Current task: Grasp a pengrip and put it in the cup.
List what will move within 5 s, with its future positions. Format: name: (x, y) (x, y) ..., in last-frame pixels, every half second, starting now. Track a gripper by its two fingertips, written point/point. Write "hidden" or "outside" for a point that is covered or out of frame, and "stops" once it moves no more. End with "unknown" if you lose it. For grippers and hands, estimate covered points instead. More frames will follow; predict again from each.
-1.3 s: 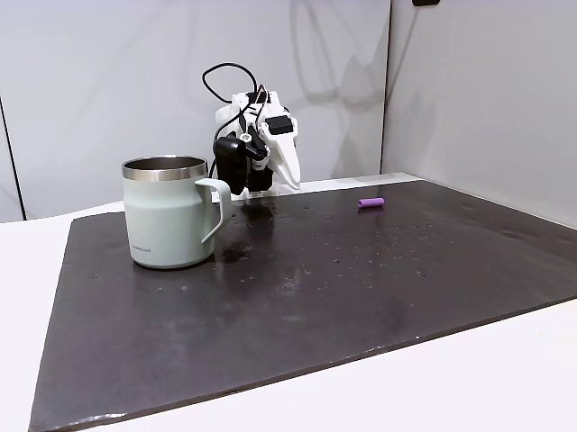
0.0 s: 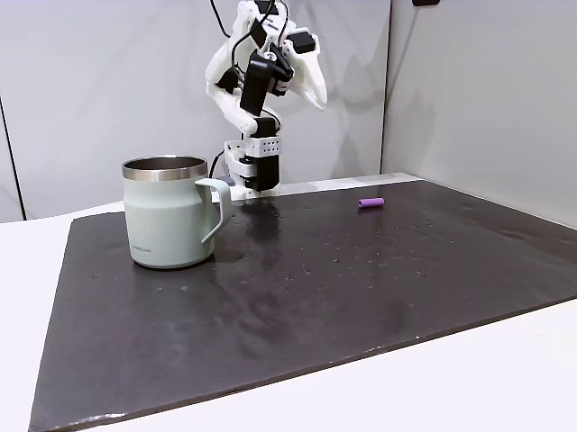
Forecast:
purple pen grip: (371, 203) (371, 203) (371, 203) (371, 203) (371, 203) (378, 177) (388, 144) (374, 119) (289, 100) (197, 86) (168, 104)
white robot gripper: (324, 109)/(320, 108) (369, 118)/(354, 125) (379, 152)/(366, 151) (380, 185)/(366, 179) (377, 208)/(365, 200) (382, 184)/(374, 178) (390, 148)/(385, 144) (375, 123)/(373, 120) (286, 102)/(291, 100) (192, 88)/(201, 88) (159, 105)/(172, 108)

